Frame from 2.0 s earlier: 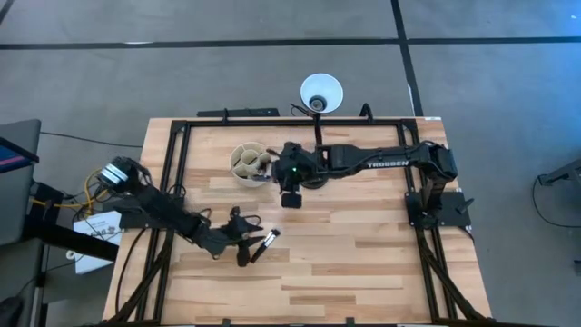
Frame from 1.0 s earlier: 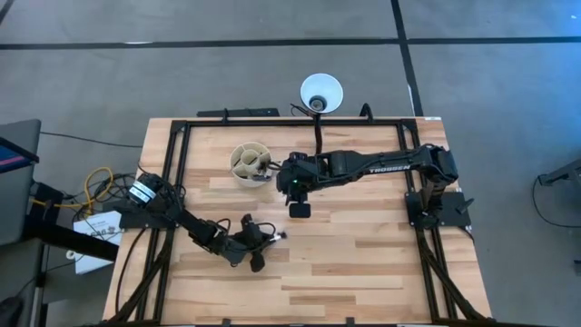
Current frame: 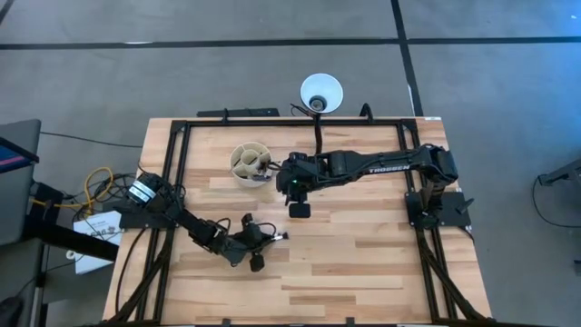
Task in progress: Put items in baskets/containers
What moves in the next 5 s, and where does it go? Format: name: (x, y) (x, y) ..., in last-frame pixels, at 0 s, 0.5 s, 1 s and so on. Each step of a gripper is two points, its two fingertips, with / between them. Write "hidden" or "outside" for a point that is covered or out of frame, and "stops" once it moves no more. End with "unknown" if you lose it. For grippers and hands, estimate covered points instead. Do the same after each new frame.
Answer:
thick makeup brush: (268, 241) (265, 239) (264, 239) (265, 241) (250, 213) (237, 206) (237, 207) (236, 207) (236, 207) (236, 207) (241, 204)
thin makeup brush: (264, 238) (262, 234) (259, 224) stops
robot's left gripper: (272, 238)/(272, 240) (272, 236)/(273, 239) (270, 235)/(271, 244) (270, 238)/(270, 240) (257, 210)/(257, 212) (242, 202)/(243, 205) (242, 202)/(243, 205) (242, 204)/(242, 207) (242, 205)/(242, 207) (242, 204)/(242, 207) (246, 200)/(246, 203)
robot's right gripper: (284, 193)/(284, 186) (285, 197)/(285, 190) (287, 198)/(286, 190) (286, 198)/(286, 191) (293, 203)/(292, 195) (260, 200)/(259, 193) (248, 206)/(246, 199) (248, 208)/(247, 203) (248, 207)/(247, 206) (249, 214)/(246, 202) (245, 211)/(242, 203)

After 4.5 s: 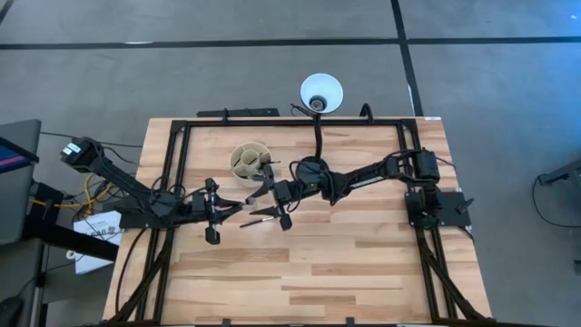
thick makeup brush: (236, 207) (241, 204) (245, 194) (249, 185) (251, 174) (256, 167) (259, 164) stops
robot's left gripper: (242, 204)/(242, 207) (246, 200)/(246, 203) (246, 200)/(246, 204) (245, 190)/(247, 199) (245, 188)/(247, 195) (245, 188)/(247, 195) (251, 210)/(252, 217) (258, 216)/(260, 225) (260, 217)/(262, 225) (260, 219)/(260, 220) (264, 216)/(265, 217)
robot's right gripper: (249, 214)/(246, 202) (245, 211)/(242, 203) (243, 204)/(243, 203) (248, 192)/(248, 190) (247, 168)/(247, 167) (247, 170)/(248, 166) (253, 170)/(254, 161) (277, 177)/(278, 165) (276, 189)/(277, 179) (305, 186)/(305, 176) (291, 210)/(290, 203)

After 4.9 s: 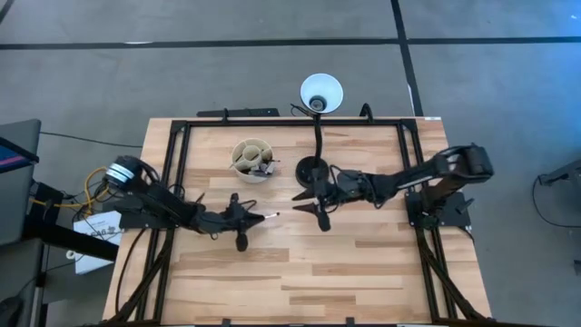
thin makeup brush: (261, 218) (260, 213) (260, 213) (260, 212) (259, 210) (256, 195) (249, 159) (251, 158) stops
robot's left gripper: (264, 218)/(264, 219) (263, 212)/(263, 213) (263, 212)/(263, 213) (263, 212)/(263, 213) (263, 208)/(263, 213) (252, 189)/(254, 198) (239, 180)/(241, 187) (239, 180)/(241, 187) (239, 180)/(241, 187) (239, 180)/(241, 187) (223, 175)/(223, 176)
robot's right gripper: (293, 208)/(292, 201) (273, 214)/(272, 207) (269, 214)/(269, 207) (269, 210)/(269, 209) (269, 210)/(269, 209) (264, 197)/(264, 196) (252, 159)/(252, 158) (250, 155)/(250, 153) (249, 156)/(251, 151) (246, 157)/(249, 145) (293, 146)/(295, 141)

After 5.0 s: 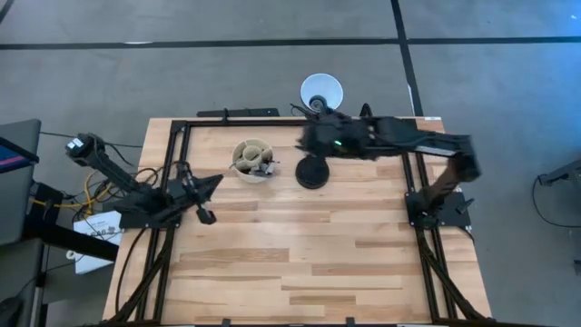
robot's left gripper: (223, 175)/(223, 176) (202, 198)/(202, 198) (202, 196)/(202, 196) (208, 189)/(208, 189) (218, 177)/(218, 177) (222, 164)/(222, 164) (221, 167)/(221, 167) (200, 164)/(200, 164) (214, 159)/(214, 159) (222, 165)/(222, 165) (227, 168)/(227, 168)
robot's right gripper: (293, 146)/(295, 141) (341, 162)/(342, 161) (371, 170)/(371, 170) (376, 180)/(376, 180) (371, 195)/(371, 195) (367, 199)/(367, 199) stops

